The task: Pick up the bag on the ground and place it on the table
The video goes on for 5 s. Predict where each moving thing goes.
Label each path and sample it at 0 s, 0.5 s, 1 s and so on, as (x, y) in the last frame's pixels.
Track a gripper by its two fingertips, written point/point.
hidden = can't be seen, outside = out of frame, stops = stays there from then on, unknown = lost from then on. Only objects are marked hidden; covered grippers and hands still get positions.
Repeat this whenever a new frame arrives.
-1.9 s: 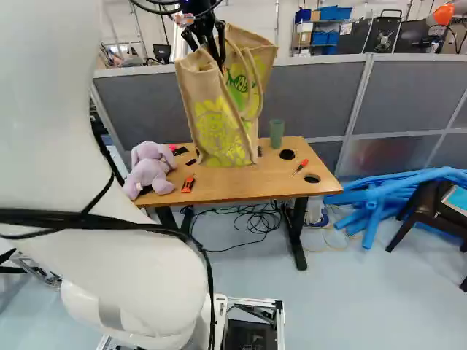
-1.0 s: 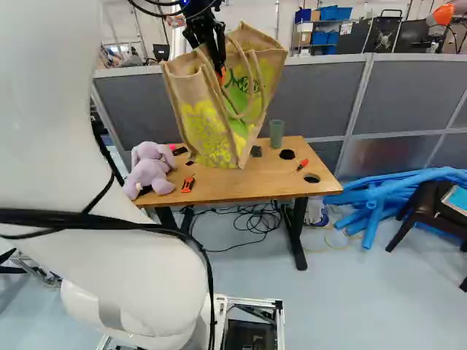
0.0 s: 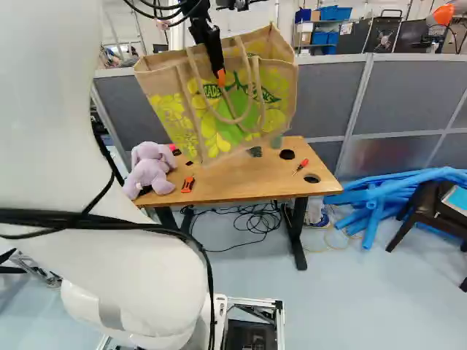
burlap tote bag with lemon print: (219, 95) (219, 95) (219, 95) (225, 106) (231, 118) (234, 127) (237, 136) (238, 142) (238, 147) (239, 152) (239, 152)
robot's right gripper: (218, 88)/(220, 89) (218, 88)/(220, 90) (218, 89)/(220, 90) (223, 98)/(224, 99) (229, 108)/(230, 109) (233, 116)/(234, 117) (234, 125)/(235, 126) (235, 134)/(236, 135) (235, 141)/(237, 141) (234, 139)/(238, 142) (229, 132)/(242, 140)

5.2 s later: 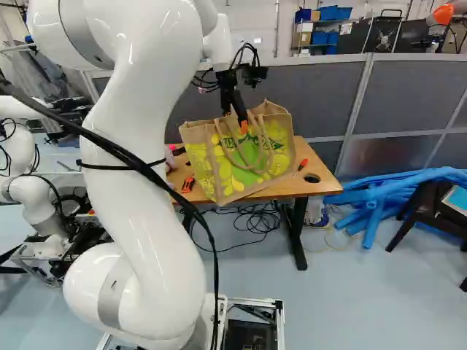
burlap tote bag with lemon print: (239, 152) (239, 152) (239, 152) (239, 152) (239, 152) (239, 152) (240, 148) (243, 141) (245, 136) (246, 132) (247, 130)
robot's right gripper: (229, 130)/(242, 138) (228, 121)/(241, 130) (227, 111)/(241, 121) (226, 101)/(240, 112) (225, 95)/(240, 106) stops

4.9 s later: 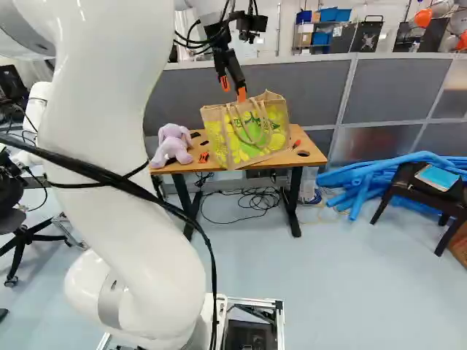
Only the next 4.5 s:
robot's right gripper: (225, 95)/(240, 106) (225, 97)/(240, 108) (223, 101)/(240, 113) (221, 107)/(240, 120) (217, 116)/(240, 129) (213, 127)/(238, 139) (209, 138)/(236, 148) (205, 149)/(234, 155) (202, 157)/(232, 161) (200, 164)/(231, 165)

